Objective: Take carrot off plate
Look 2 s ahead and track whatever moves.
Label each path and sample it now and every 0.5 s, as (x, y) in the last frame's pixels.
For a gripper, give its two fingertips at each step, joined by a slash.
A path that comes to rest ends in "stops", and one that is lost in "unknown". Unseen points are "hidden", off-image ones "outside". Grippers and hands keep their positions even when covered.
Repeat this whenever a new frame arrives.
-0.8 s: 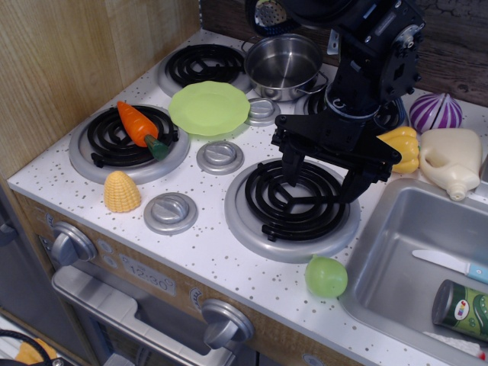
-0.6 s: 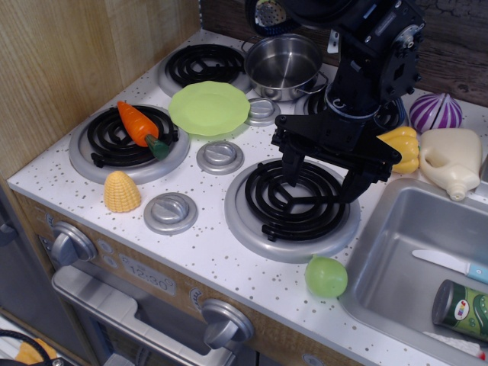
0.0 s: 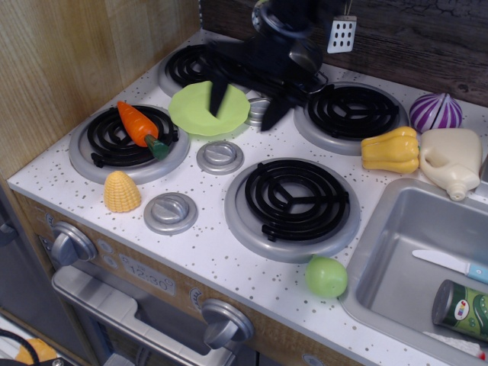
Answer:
orange toy carrot: (141, 130) (141, 130) (136, 129) (131, 130) (130, 132)
black robot gripper: (213, 115)/(264, 130) (130, 108)/(181, 119) (106, 123)/(158, 128) (106, 136)/(156, 136) (113, 143)/(150, 140)

